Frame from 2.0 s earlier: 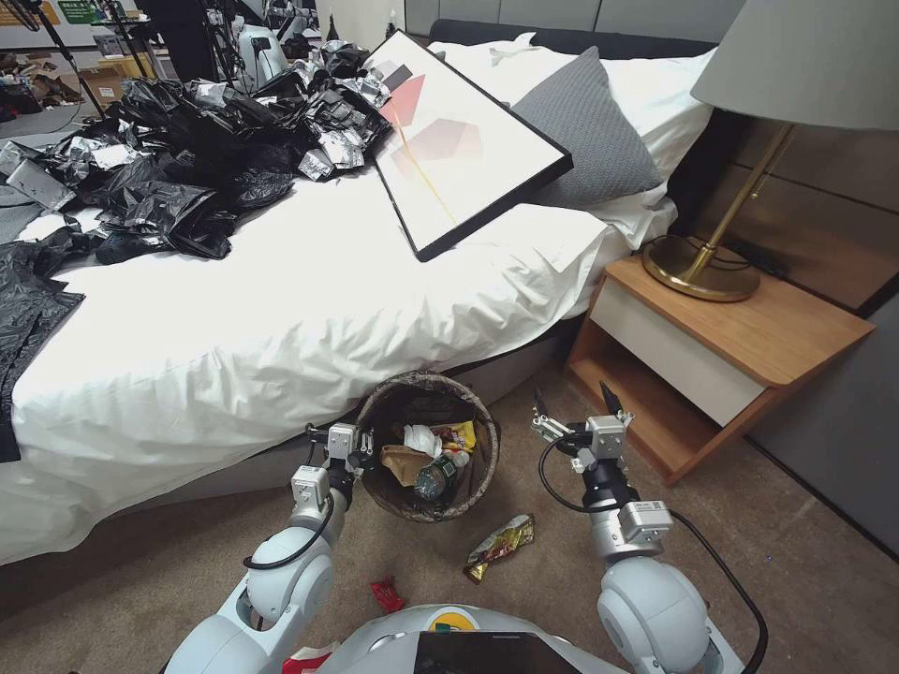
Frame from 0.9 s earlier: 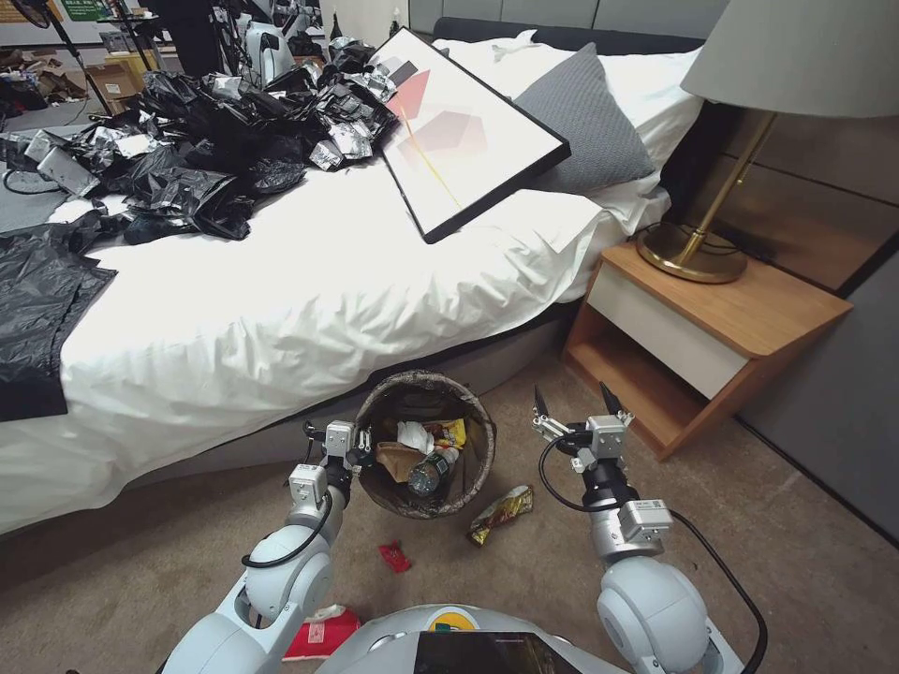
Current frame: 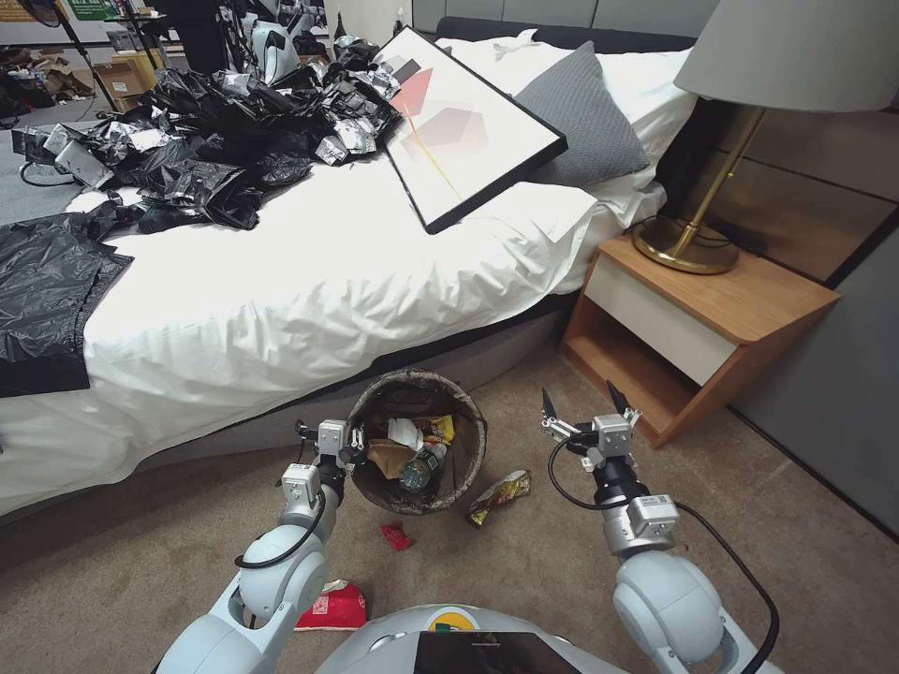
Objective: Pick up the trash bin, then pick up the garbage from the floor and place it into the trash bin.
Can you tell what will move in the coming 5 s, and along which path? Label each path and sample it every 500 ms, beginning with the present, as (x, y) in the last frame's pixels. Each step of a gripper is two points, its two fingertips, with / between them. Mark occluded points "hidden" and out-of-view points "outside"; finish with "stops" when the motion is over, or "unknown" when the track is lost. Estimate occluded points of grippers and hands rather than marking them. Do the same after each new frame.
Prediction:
robot's right gripper: (601, 382)/(539, 384) (603, 383)/(545, 396) (566, 439)/(532, 476) (532, 460)/(505, 501) (529, 459)/(504, 499) (516, 471)/(492, 510) (521, 477)/(499, 516) (530, 476)/(508, 514) (532, 460)/(509, 495) (528, 452)/(505, 486) (517, 452)/(498, 479)

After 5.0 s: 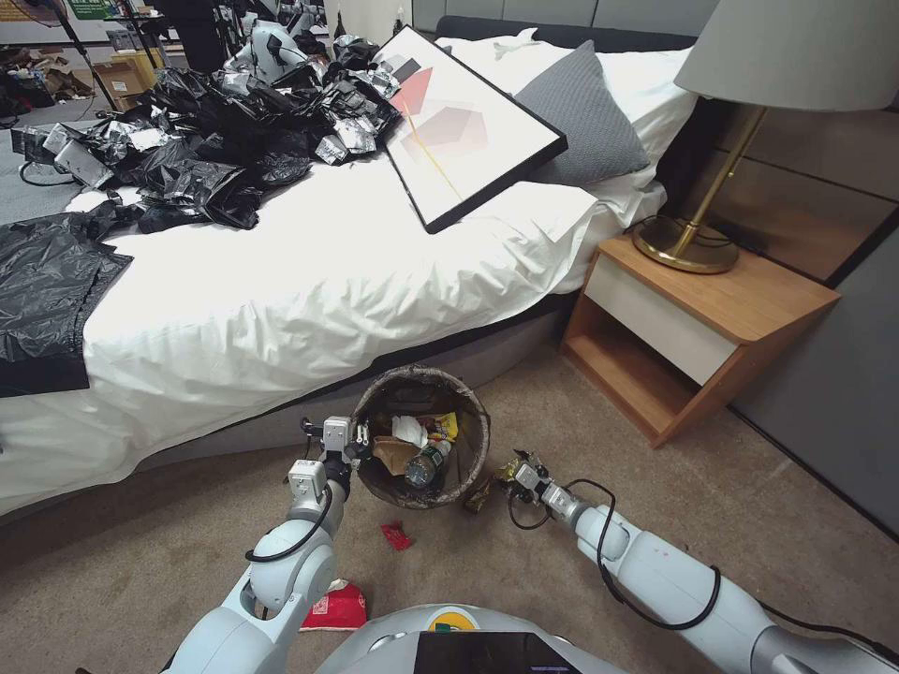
round trash bin with liner: (421, 437) (421, 437) (423, 435) (421, 437) (424, 442) (434, 454) (440, 456) (437, 454) (437, 451) stops
gold and silver snack bag: (494, 484) (499, 490) (506, 489) (530, 452) (580, 385) (560, 315) (482, 359) (428, 420) stops
robot's left gripper: (369, 405)/(371, 405) (369, 404)/(371, 404) (369, 403)/(371, 404) (370, 404)/(372, 404) (373, 410)/(375, 410) (384, 418)/(386, 419) (389, 420)/(391, 420) (388, 417)/(390, 418) stops
robot's right gripper: (517, 452)/(498, 479) (507, 458)/(501, 465) (499, 463)/(499, 464) (512, 444)/(512, 444) (591, 350)/(590, 350) (580, 272)/(580, 272) (487, 316)/(487, 317) (429, 381)/(428, 381) (423, 402)/(423, 402) (435, 392)/(421, 403) (455, 380)/(418, 409)

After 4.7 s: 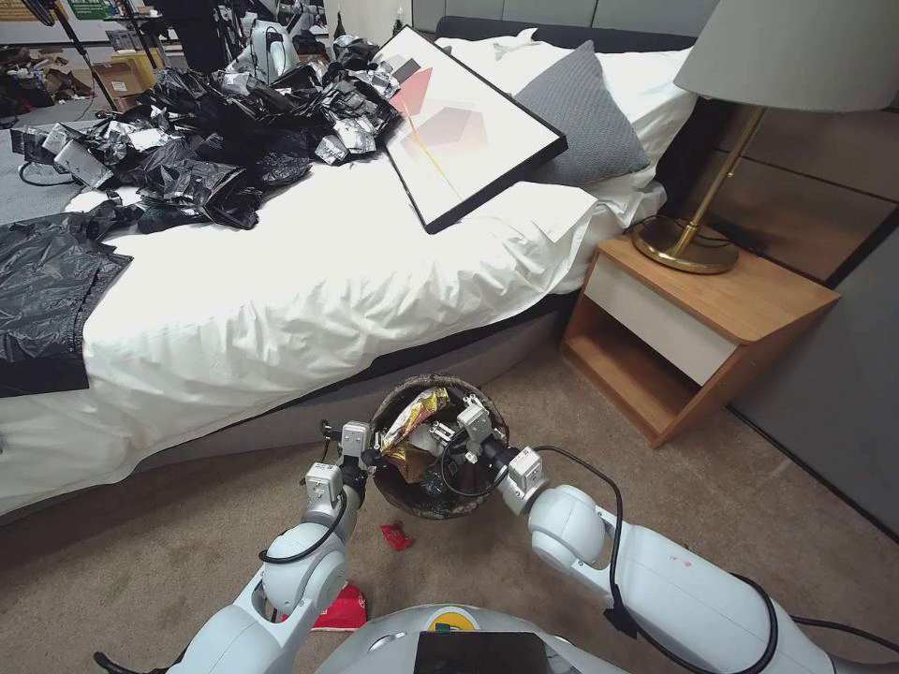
round trash bin with liner: (438, 447) (437, 445) (435, 444) (434, 442) (428, 442) (421, 440) (418, 442) (416, 447) (414, 452) (409, 454) (404, 456)
gold and silver snack bag: (416, 417) (425, 424) (435, 430) (444, 437) (437, 436) (431, 434) (428, 436) (426, 441) (424, 445) (419, 447) (414, 449)
small red wrapper: (396, 535) (396, 535) (396, 535) (396, 535) (396, 535) (396, 535) (396, 535) (398, 535) (399, 535) (409, 534) (424, 532)
robot's left gripper: (387, 412)/(389, 412) (387, 411)/(389, 411) (387, 409)/(388, 409) (385, 408)/(387, 408) (376, 407)/(378, 408) (368, 407)/(370, 407) (365, 409)/(367, 409) (365, 415)/(367, 415) (362, 420)/(364, 420) (358, 420)/(360, 421) (350, 424)/(352, 424)
robot's right gripper: (441, 388)/(419, 405) (463, 377)/(421, 410) (486, 378)/(444, 414) (508, 357)/(462, 394) (592, 287)/(529, 303) (618, 340)/(553, 349) (612, 369)/(549, 374) (611, 371)/(548, 375) (609, 370)/(546, 373) (610, 368)/(547, 371) (594, 375)/(532, 379)

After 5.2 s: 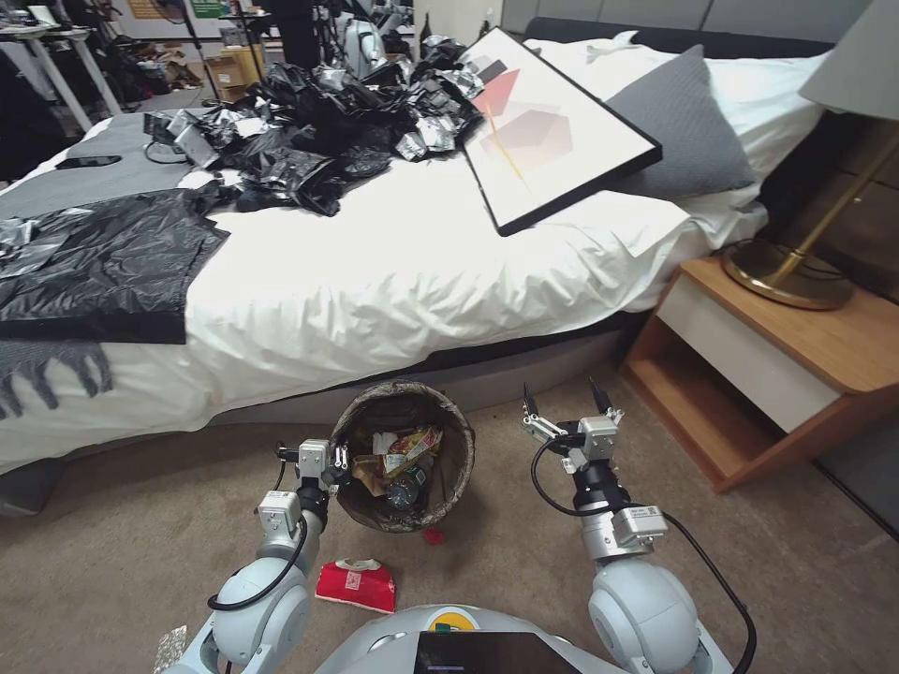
small red wrapper: (431, 531) (455, 531) (472, 532) (483, 534) (495, 536) (496, 519) (491, 477) (490, 468) stops
robot's right gripper: (588, 379)/(527, 384) (586, 381)/(525, 386) (587, 381)/(526, 385) (589, 379)/(528, 383) (589, 380)/(528, 384) (589, 380)/(528, 384) (590, 379)/(529, 382) (593, 376)/(532, 379) (597, 372)/(536, 375) (560, 411)/(515, 423) (526, 439)/(487, 454)

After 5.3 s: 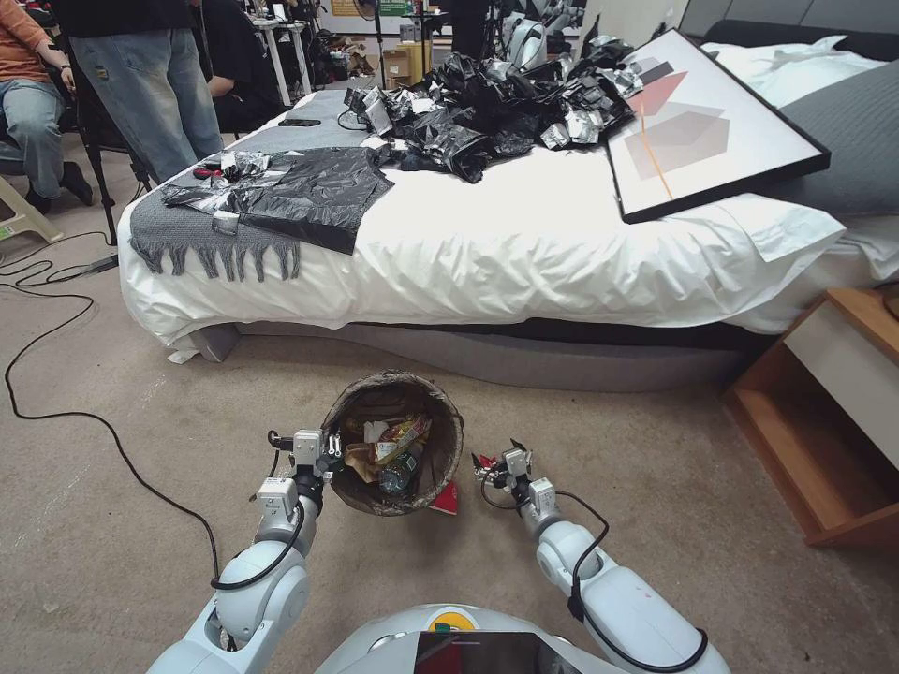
small red wrapper: (490, 468) (490, 468) (490, 468) (490, 468) (490, 468) (490, 468) (490, 468) (490, 467) (504, 448) (536, 356) (508, 289)
robot's right gripper: (508, 439)/(471, 453) (500, 448)/(462, 463) (503, 454)/(465, 468) (509, 458)/(473, 470) (503, 459)/(466, 472) (506, 464)/(470, 477) (496, 462)/(474, 470) (486, 466)/(485, 466) (495, 452)/(495, 452) (544, 345)/(544, 345) (501, 273)/(500, 273)

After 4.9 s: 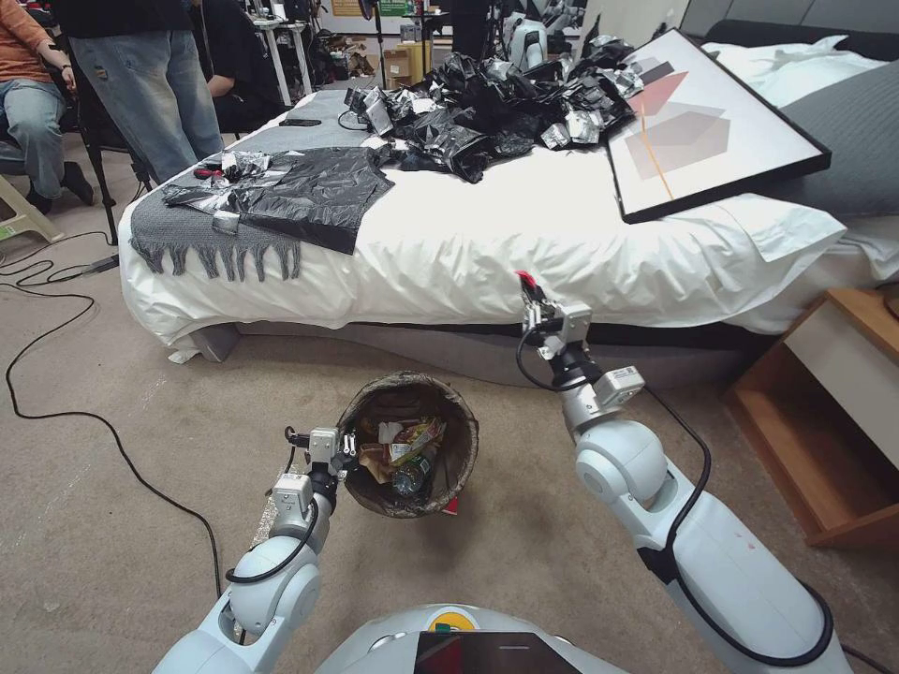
small red wrapper: (527, 284) (433, 309) (391, 382) (393, 407) (401, 414) (408, 420) stops
robot's right gripper: (519, 274)/(518, 274) (424, 307)/(424, 307) (382, 386)/(382, 386) (388, 405)/(387, 405) (402, 397)/(385, 409) (418, 386)/(375, 416) (476, 310)/(423, 333) (595, 318)/(533, 328) (604, 372)/(542, 373) (600, 372)/(539, 373) (595, 372)/(535, 373)

